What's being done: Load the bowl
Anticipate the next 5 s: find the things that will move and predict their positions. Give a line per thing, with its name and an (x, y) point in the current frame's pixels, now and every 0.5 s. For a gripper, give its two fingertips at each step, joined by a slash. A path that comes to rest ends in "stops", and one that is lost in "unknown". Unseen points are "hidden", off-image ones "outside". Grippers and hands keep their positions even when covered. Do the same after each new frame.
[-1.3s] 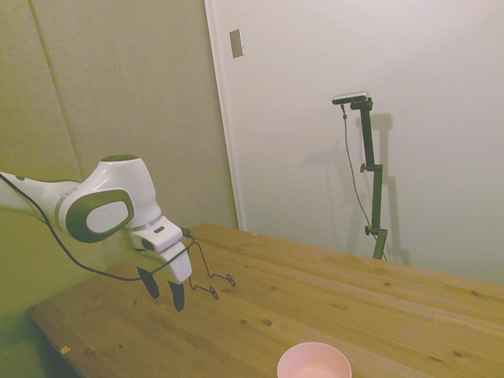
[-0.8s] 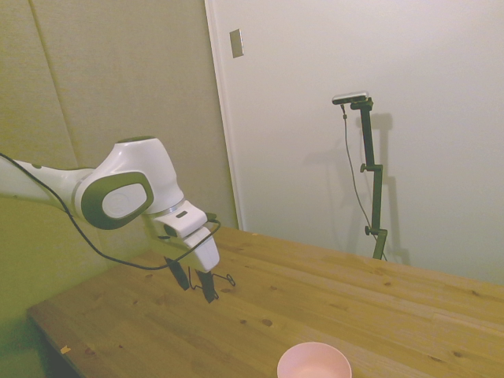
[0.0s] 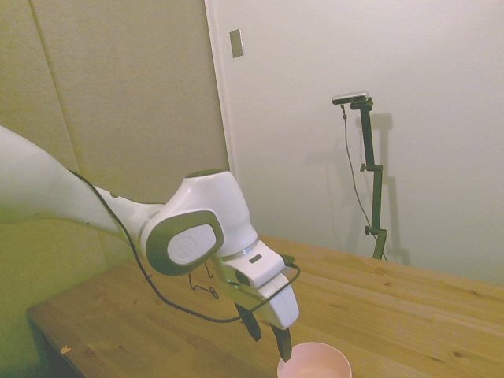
pink bowl: (314, 368) (314, 368) (314, 368) (298, 345) (272, 306) (245, 268) (225, 250) (216, 254) (209, 262) stops
gripper: (285, 355)/(260, 336) outside/(283, 358) (310, 373)/(289, 358) (300, 366)/(291, 359) (288, 342)/(288, 342) (242, 265)/(242, 265) (216, 234)/(216, 234) (207, 234)/(207, 234) (196, 247)/(196, 247) stops

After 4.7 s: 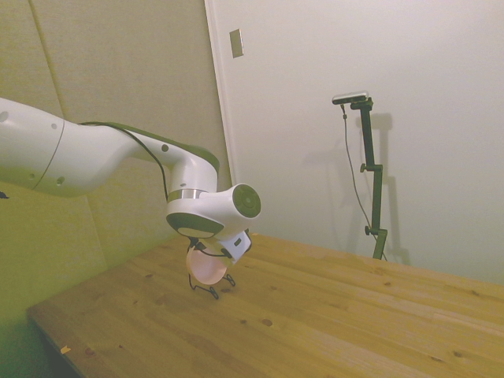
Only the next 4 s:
gripper: (195, 245)/(195, 245) (196, 244)/(196, 244) (197, 246)/(197, 246) (198, 245)/(198, 245) (199, 245)/(199, 245) (199, 246)/(199, 246) (199, 249)/(196, 246) (206, 247)/(196, 236) (217, 253)/(198, 234)

